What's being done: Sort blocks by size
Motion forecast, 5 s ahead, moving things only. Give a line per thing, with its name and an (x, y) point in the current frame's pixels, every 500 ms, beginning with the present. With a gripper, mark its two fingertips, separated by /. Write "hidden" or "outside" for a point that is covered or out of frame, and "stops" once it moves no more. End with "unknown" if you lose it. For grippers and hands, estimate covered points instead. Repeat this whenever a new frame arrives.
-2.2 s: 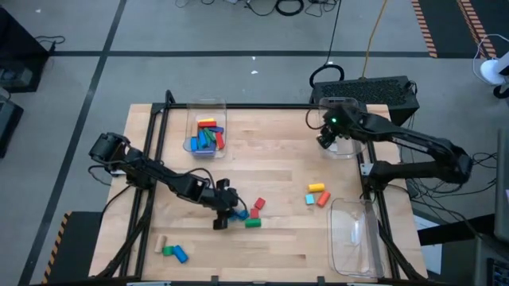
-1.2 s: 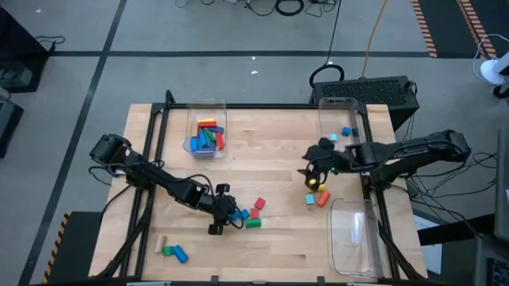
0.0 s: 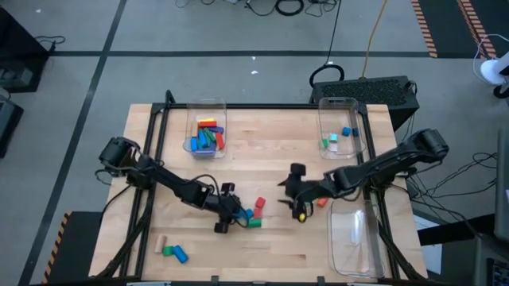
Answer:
blue cube: (241, 214) (257, 200) (266, 195) (277, 185) (294, 168) (312, 150) hidden hidden hidden hidden hidden
robot's left gripper: (240, 208)/(238, 217) (261, 198)/(260, 207) (270, 193)/(269, 201) (270, 193)/(269, 201) (270, 185)/(269, 200) (259, 183)/(259, 198) (258, 178)/(261, 193) (257, 182)/(259, 197) (256, 188)/(256, 204) (250, 201)/(246, 217) (254, 205)/(249, 220)
robot's right gripper: (278, 199)/(278, 186) (274, 205)/(272, 192) (270, 200)/(267, 188) (268, 199)/(266, 193) (270, 197)/(269, 193) (304, 158)/(306, 154) (334, 139)/(338, 136) (337, 140)/(342, 137) (333, 141)/(341, 136) (314, 151)/(320, 145) (312, 157)/(318, 151)

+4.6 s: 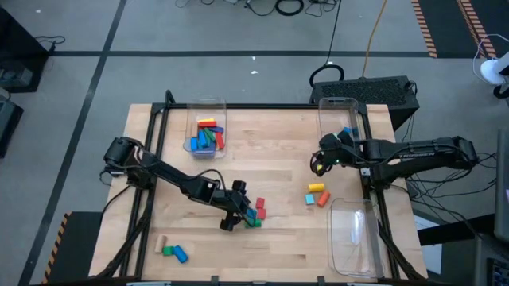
blue cube: (251, 212) (255, 207) (259, 202) (266, 195) (275, 190) (281, 189) (283, 189) (289, 179) (299, 162) (306, 149) hidden
robot's left gripper: (251, 203)/(246, 218) (253, 206)/(249, 220) (255, 201)/(254, 208) (267, 193)/(266, 200) (278, 188)/(277, 195) (283, 186)/(282, 193) (286, 187)/(285, 193) (286, 186)/(285, 193) (286, 182)/(284, 191) (276, 172)/(276, 181) (276, 171)/(277, 181)
robot's right gripper: (313, 153)/(319, 147) (312, 157)/(318, 151) (305, 169)/(309, 162) (289, 189)/(290, 180) (285, 190)/(285, 181) (286, 192)/(283, 181) (285, 193)/(282, 186) (284, 190)/(282, 187) (284, 180)/(284, 177) (311, 142)/(313, 139) (329, 131)/(331, 129)

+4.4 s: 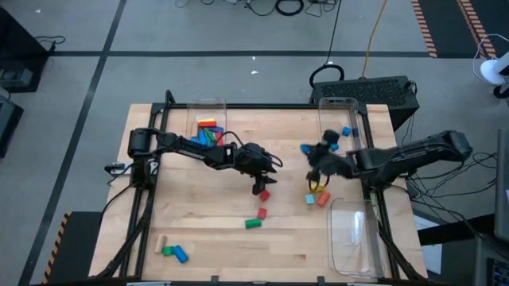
blue cube: (306, 149) hidden hidden hidden (325, 134) stops
red cube: (264, 195) (264, 195) (264, 195) (264, 195) (264, 195) (264, 195) (264, 195) (265, 194) (267, 191) (268, 189) (280, 183)
robot's left gripper: (276, 173)/(276, 182) (276, 171)/(277, 181) (276, 171)/(277, 181) (275, 177)/(275, 186) (259, 182)/(261, 191) (264, 183)/(269, 197) (262, 182)/(268, 199) (260, 184)/(267, 198) (263, 187)/(266, 195) (266, 186)/(268, 192) (279, 181)/(280, 188)
robot's right gripper: (303, 149)/(305, 146) (327, 130)/(330, 128) (334, 133)/(337, 131) (328, 133)/(337, 128) (327, 131)/(335, 126) (327, 139)/(334, 133) (326, 140)/(333, 134) (326, 140)/(333, 134) (325, 141)/(332, 135) (314, 153)/(319, 144) (307, 180)/(305, 168)

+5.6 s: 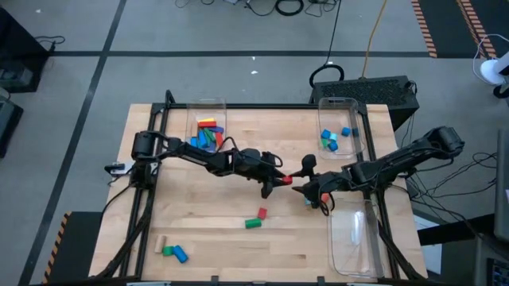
red cube: (287, 180) (287, 180) (290, 172) hidden hidden hidden hidden hidden (332, 127) hidden hidden
robot's left gripper: (286, 177)/(287, 183) (287, 179)/(287, 185) (286, 180)/(287, 189) (278, 181)/(281, 191) (278, 183)/(280, 193) (277, 183)/(279, 194) (274, 184)/(276, 195) (274, 183)/(276, 194) (244, 191)/(246, 204) (199, 226)/(201, 240) (175, 243)/(175, 258)
robot's right gripper: (292, 187)/(290, 176) (287, 186)/(285, 179) (288, 173)/(288, 170) (317, 132)/(319, 130) (330, 122)/(333, 121) (333, 127)/(335, 125) (330, 128)/(337, 124) (330, 119)/(338, 114) (327, 134)/(334, 128) (311, 145)/(316, 139) (305, 139)/(309, 132)

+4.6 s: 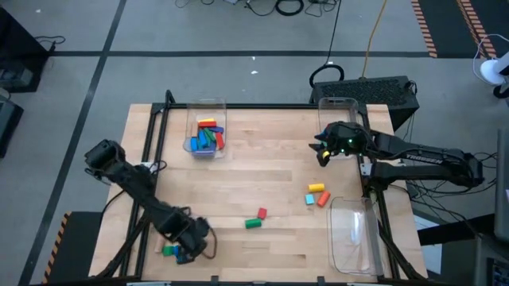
green block: (168, 250) hidden hidden hidden hidden (247, 202) (256, 201) (270, 199) (282, 198) hidden hidden
robot's left gripper: (190, 233)/(191, 247) (173, 245)/(172, 260) (169, 244)/(169, 258) (167, 246)/(168, 254) (170, 220)/(171, 228) (226, 198)/(226, 205) (266, 197)/(265, 204) (279, 197)/(278, 203) (284, 196)/(282, 202) (284, 194)/(282, 203) (276, 180)/(275, 190)
robot's right gripper: (309, 144)/(314, 138) (304, 139)/(309, 131) (304, 138)/(309, 130) (304, 138)/(309, 131) (306, 141)/(310, 133) (298, 170)/(299, 160) (290, 200)/(287, 190) (285, 203)/(281, 194) (278, 206)/(274, 198) (276, 200)/(275, 197) (282, 182)/(281, 179)

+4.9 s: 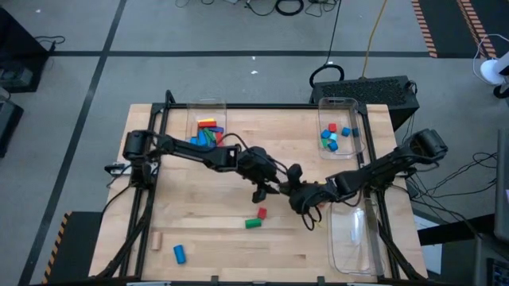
green cylinder: (253, 223) (253, 223) (253, 223) (253, 223) (253, 225) (252, 228) (252, 231) stops
robot's left gripper: (281, 185)/(279, 195) (270, 166)/(271, 176) (269, 184)/(269, 195) (259, 192)/(259, 203) (258, 203)/(257, 214) (262, 207)/(261, 218) (267, 207)/(265, 218) (269, 206)/(266, 221) (271, 207)/(269, 219) stops
robot's right gripper: (279, 189)/(278, 186) (310, 137)/(312, 134) (335, 131)/(338, 129) (330, 135)/(334, 131) (329, 127)/(337, 122) (329, 140)/(334, 135) (327, 145)/(332, 140) (326, 147)/(331, 142) (326, 148)/(331, 143) (326, 148)/(331, 143) (322, 152)/(327, 147)

